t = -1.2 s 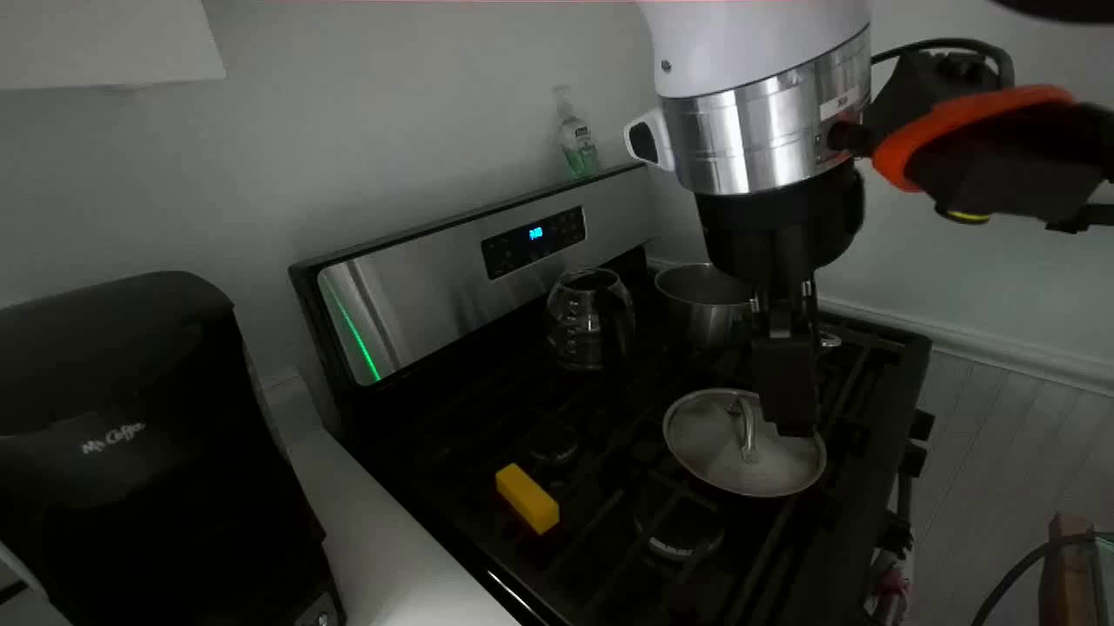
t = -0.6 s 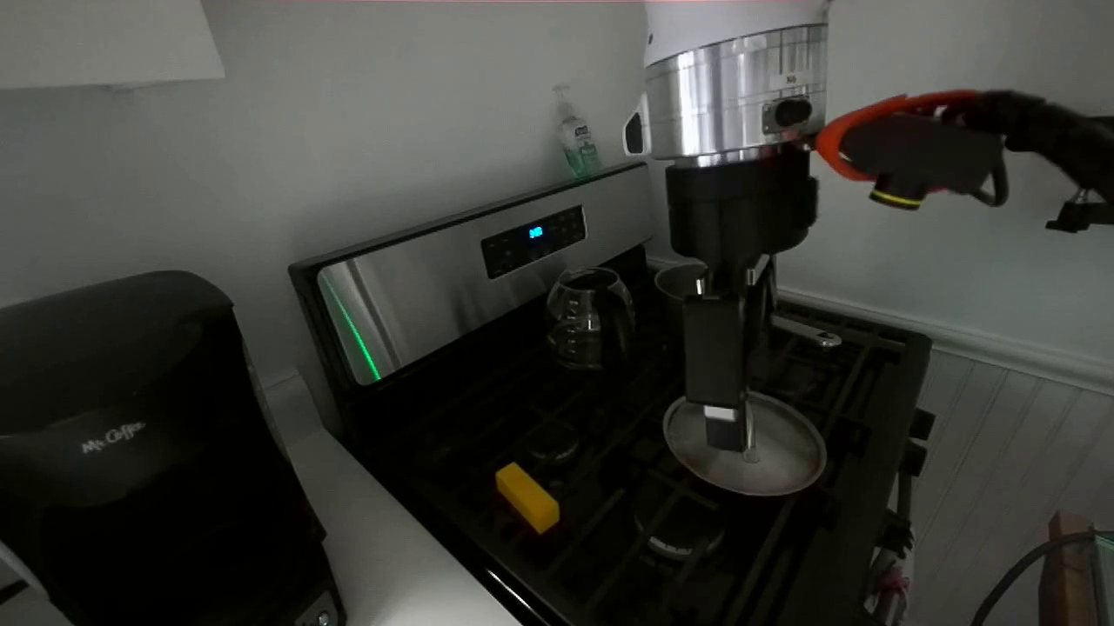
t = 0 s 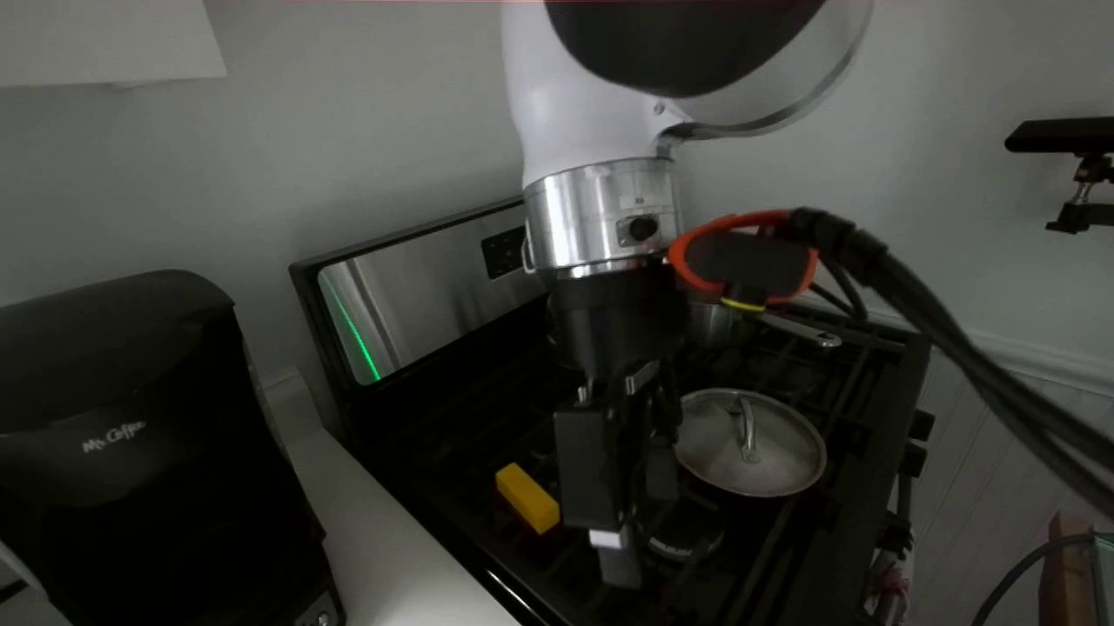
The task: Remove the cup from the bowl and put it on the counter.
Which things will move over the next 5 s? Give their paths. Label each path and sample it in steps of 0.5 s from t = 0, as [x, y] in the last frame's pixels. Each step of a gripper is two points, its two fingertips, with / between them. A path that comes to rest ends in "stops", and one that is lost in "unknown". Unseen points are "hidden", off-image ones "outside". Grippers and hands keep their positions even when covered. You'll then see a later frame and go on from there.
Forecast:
light blue cup: hidden hidden hidden hidden hidden hidden hidden [409, 624] [448, 540] [484, 521] [461, 552]
gripper: [666, 491]/[628, 567] [630, 511]/[594, 598] [623, 486]/[638, 568] [561, 474]/[553, 554] [497, 523]/[476, 624] outside outside outside [460, 466]/[458, 470] [514, 467]/[512, 469] [491, 498]/[489, 500]

